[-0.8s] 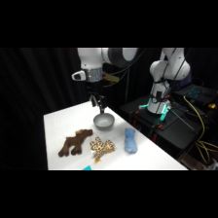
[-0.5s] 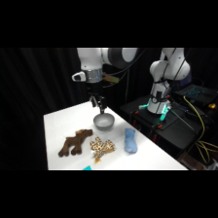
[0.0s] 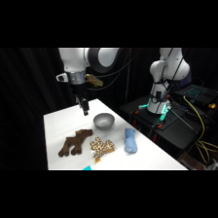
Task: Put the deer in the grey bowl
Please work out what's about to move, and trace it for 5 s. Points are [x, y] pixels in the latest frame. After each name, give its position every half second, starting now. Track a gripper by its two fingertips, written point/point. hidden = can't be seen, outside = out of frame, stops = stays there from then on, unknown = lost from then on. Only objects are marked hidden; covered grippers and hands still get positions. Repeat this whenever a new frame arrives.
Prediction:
brown plush deer: [75, 142] [75, 142] [75, 142] [75, 142] [74, 141] [71, 125] [75, 110] [93, 109] [106, 112] [107, 118] [104, 120]
gripper: [82, 107]/[86, 115] [69, 116]/[71, 125] [68, 128]/[69, 138] [75, 135]/[77, 145] [77, 140]/[78, 143] [72, 127]/[72, 129] [77, 108]/[77, 110] [94, 106]/[95, 108] [109, 112]/[110, 113] [107, 118]/[108, 120] [104, 120]/[104, 122]

